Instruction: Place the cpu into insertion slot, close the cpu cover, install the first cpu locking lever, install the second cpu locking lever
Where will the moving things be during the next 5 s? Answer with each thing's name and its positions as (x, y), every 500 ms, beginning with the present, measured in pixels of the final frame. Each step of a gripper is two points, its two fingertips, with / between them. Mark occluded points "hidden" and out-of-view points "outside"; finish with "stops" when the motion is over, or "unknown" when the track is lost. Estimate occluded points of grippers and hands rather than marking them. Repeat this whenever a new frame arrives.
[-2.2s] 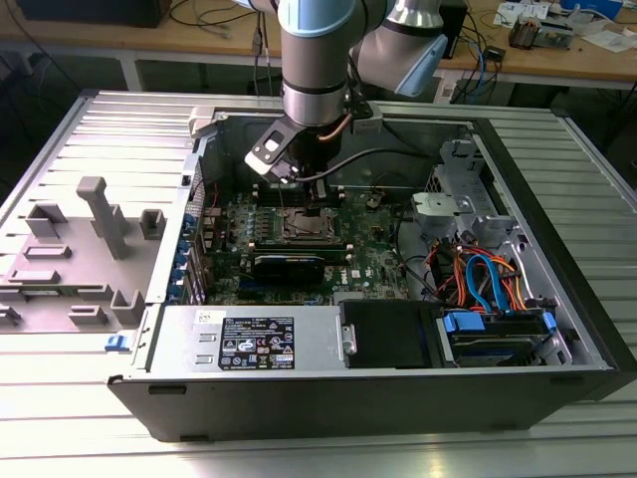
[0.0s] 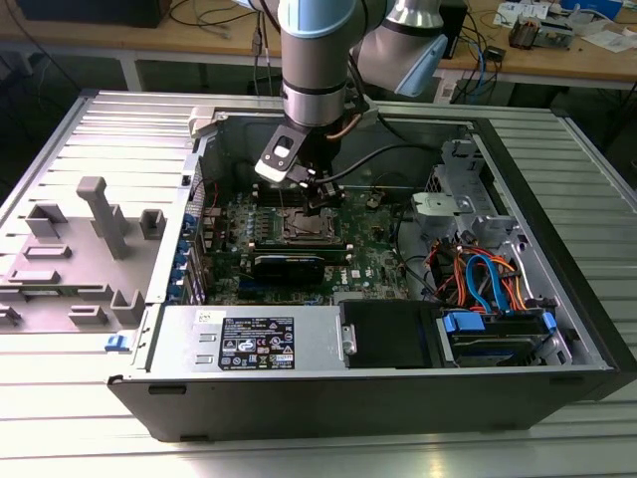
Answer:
gripper: (311, 214)/(311, 214) (311, 214)/(311, 214) (311, 214)/(311, 214) (311, 213)/(311, 213) (311, 210)/(311, 210) (312, 205)/(312, 205) (312, 199)/(312, 199) (313, 194)/(312, 194) stops

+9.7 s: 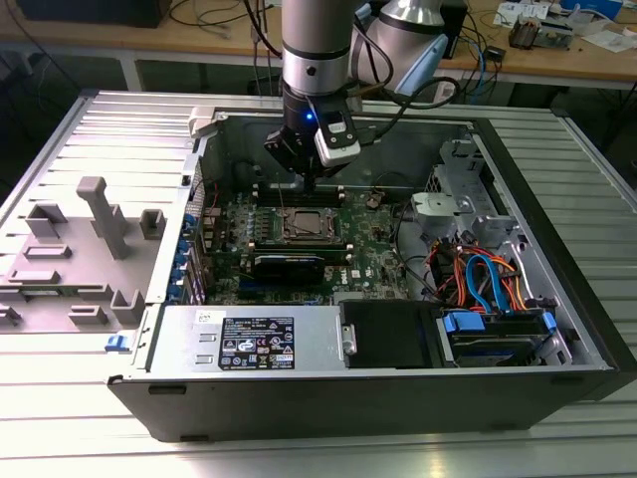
gripper: (309, 192)/(309, 192) (308, 192)/(308, 192) (299, 192)/(298, 192) (283, 192)/(283, 192) (279, 192)/(278, 192) (278, 192)/(278, 192) (278, 192)/(278, 192) (277, 192)/(276, 192) (274, 192)/(274, 192) (272, 192)/(272, 192) (271, 187)/(271, 187)

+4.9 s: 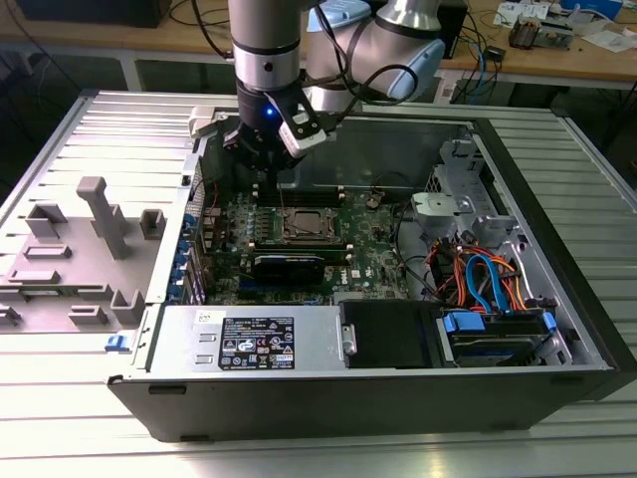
metal cpu locking lever: (281, 196) (284, 196) (287, 195) (296, 197) (302, 198) stops
gripper: (272, 188)/(271, 188) (272, 185)/(271, 185) (282, 185)/(281, 185) (295, 187)/(295, 187) (298, 187)/(297, 187) (298, 188)/(298, 188) (298, 188)/(298, 188) (300, 188)/(300, 189) (305, 192)/(305, 192) stops

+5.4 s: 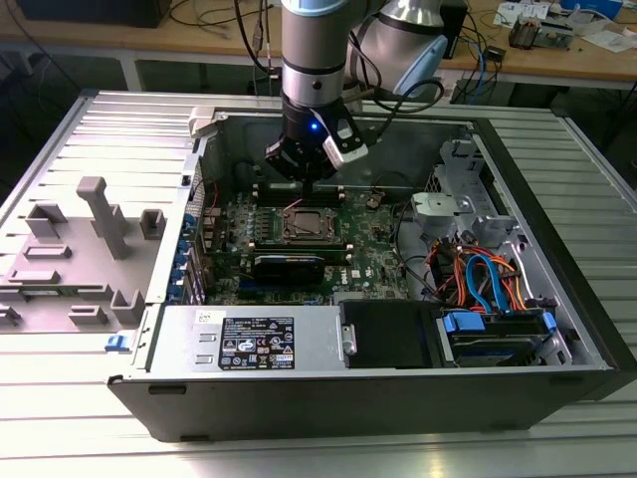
gripper: (306, 196)/(306, 196) (305, 194)/(304, 194) (305, 193)/(305, 193) (310, 196)/(309, 196) (313, 198)/(312, 198) (314, 202)/(314, 202) stops

